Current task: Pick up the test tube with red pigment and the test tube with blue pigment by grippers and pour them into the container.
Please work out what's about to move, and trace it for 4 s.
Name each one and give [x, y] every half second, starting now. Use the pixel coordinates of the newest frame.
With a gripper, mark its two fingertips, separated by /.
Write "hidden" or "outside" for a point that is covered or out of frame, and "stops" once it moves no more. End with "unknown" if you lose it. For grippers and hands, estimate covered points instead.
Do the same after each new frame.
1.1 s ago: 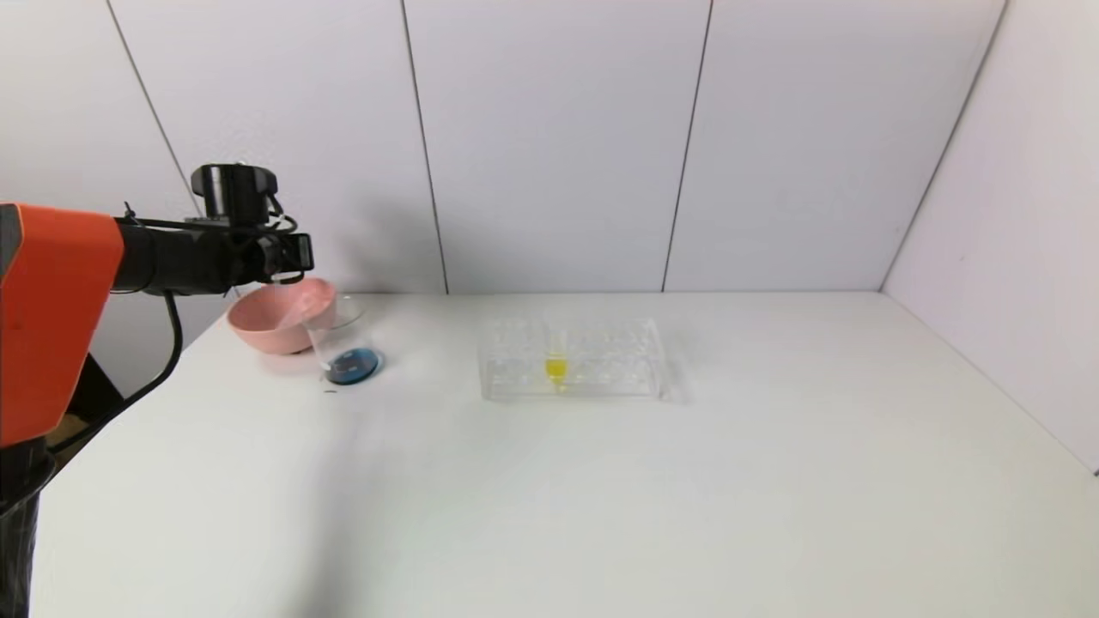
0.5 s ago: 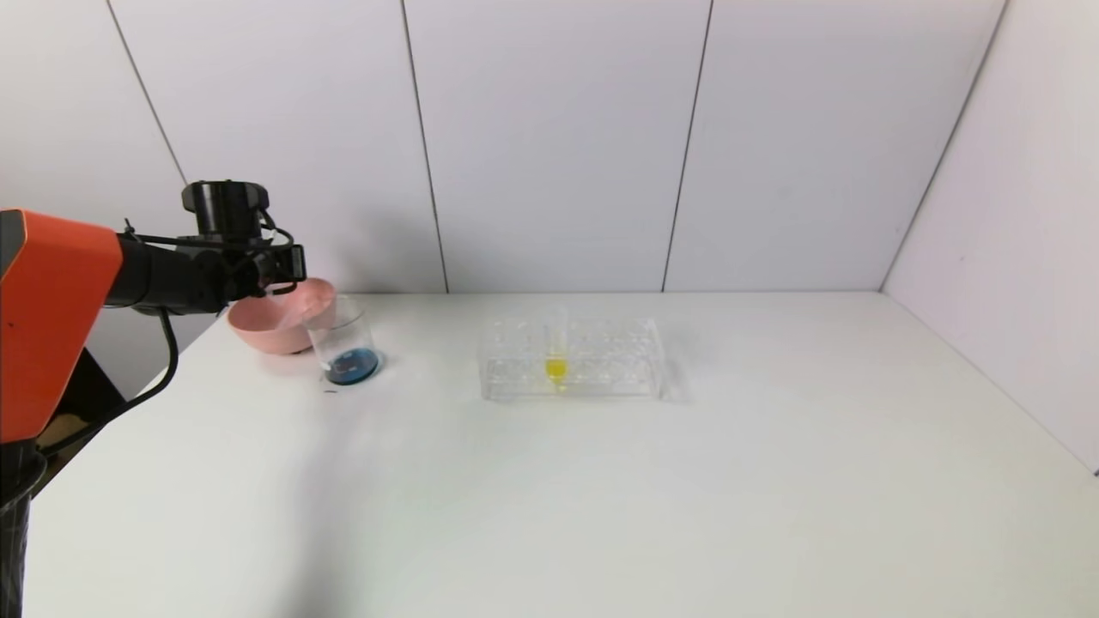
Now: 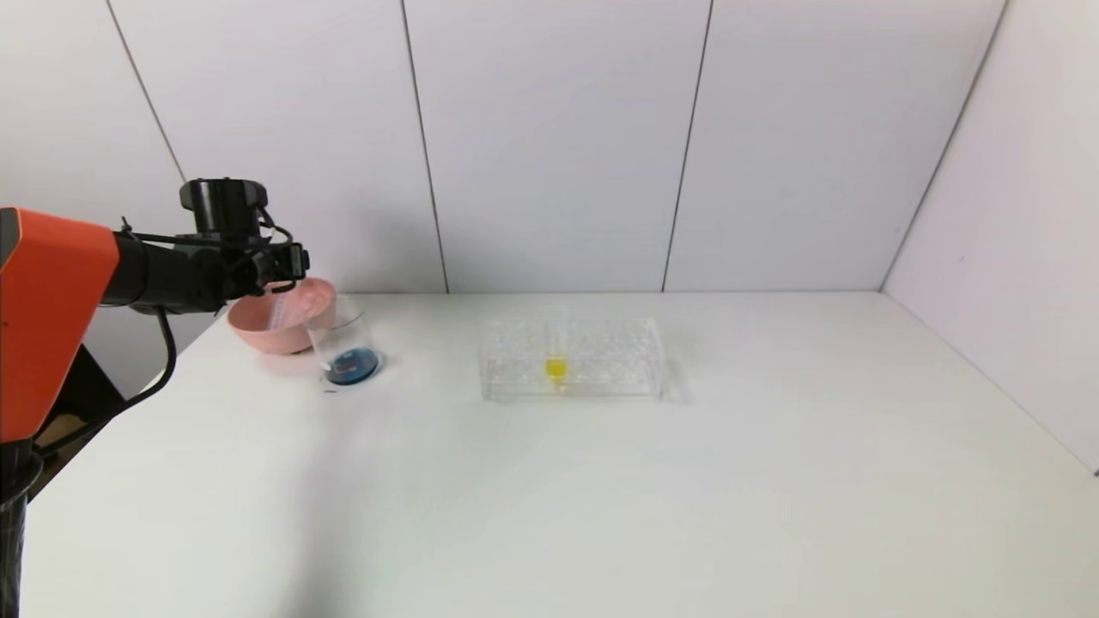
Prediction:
robot's left gripper: [243, 260]/[301, 257] [214, 221]/[293, 221] [132, 115]/[238, 122] outside/[28, 176] outside outside outside outside outside

